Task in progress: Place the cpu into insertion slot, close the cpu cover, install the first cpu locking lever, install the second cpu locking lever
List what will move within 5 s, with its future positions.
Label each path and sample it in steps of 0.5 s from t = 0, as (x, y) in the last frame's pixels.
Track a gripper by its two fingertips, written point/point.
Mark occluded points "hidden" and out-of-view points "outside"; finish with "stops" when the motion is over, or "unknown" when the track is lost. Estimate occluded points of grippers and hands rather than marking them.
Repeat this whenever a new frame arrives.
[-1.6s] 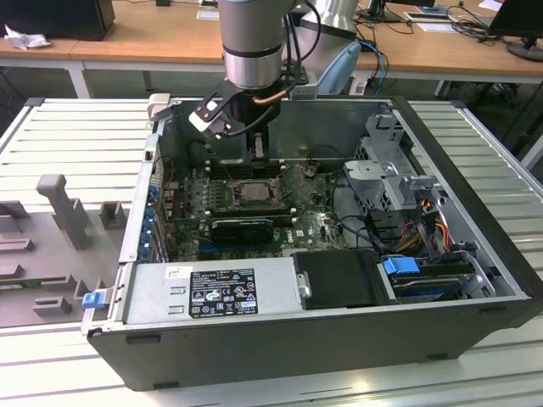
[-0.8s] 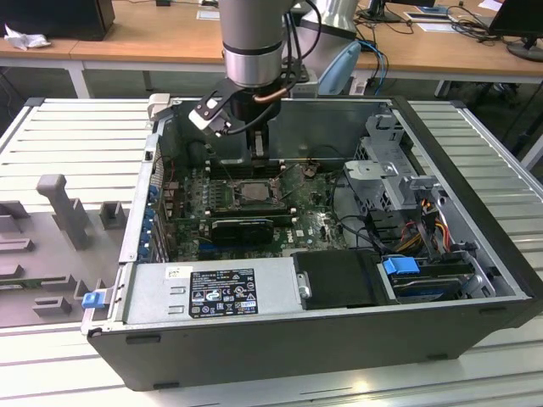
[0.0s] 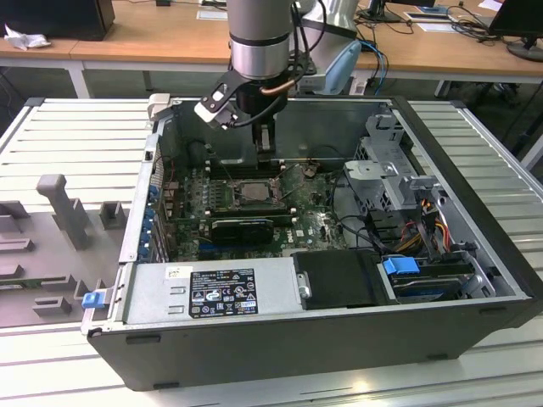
gripper: (264, 170)/(264, 170) (277, 170)/(277, 169) (291, 169)/(291, 169) (305, 169)/(305, 169) (314, 173)/(314, 173) (310, 175)/(310, 175) (308, 176)/(308, 175) (306, 176)/(306, 175) (305, 176)/(305, 175) stops

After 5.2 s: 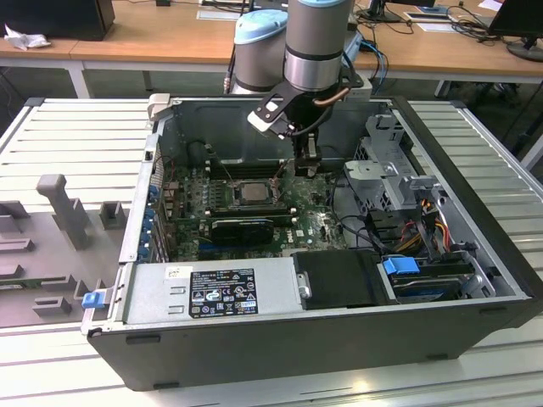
metal cpu cover: (284, 178) (283, 178) (281, 178) (280, 177) (279, 177) (278, 177) (278, 177) (276, 177) (272, 178) (259, 188) (255, 192)
gripper: (300, 176)/(300, 175) (298, 176)/(298, 176) (296, 176)/(296, 176) (295, 176)/(295, 176) (293, 176)/(293, 176) (292, 176)/(292, 176) (290, 176)/(290, 176) (287, 176)/(287, 176) (284, 176)/(284, 176) (282, 176)/(282, 176) (279, 176)/(279, 176)

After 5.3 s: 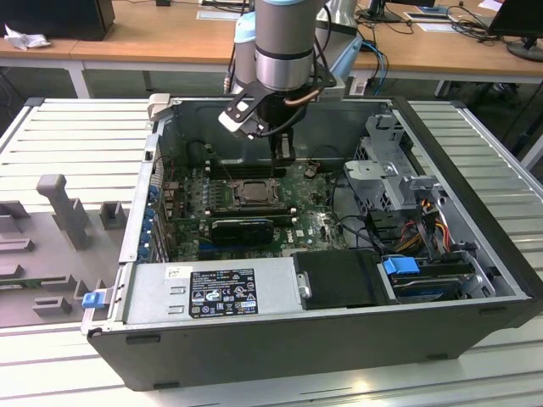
gripper: (278, 176)/(278, 176) (277, 176)/(277, 176) (276, 176)/(275, 176) (273, 176)/(273, 176) (268, 177)/(268, 176) (263, 179)/(263, 179) (261, 182)/(261, 182) stops

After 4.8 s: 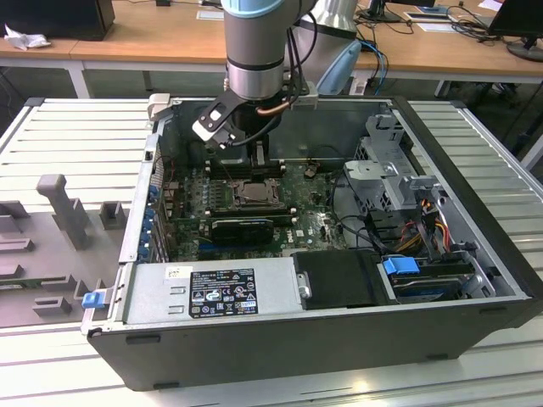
gripper: (257, 181)/(257, 181) (257, 181)/(257, 180) (257, 180)/(257, 180) (258, 179)/(258, 179) (258, 179)/(258, 178) (258, 177)/(258, 177) (258, 175)/(258, 175) (258, 172)/(258, 172) (258, 168)/(258, 168) stops

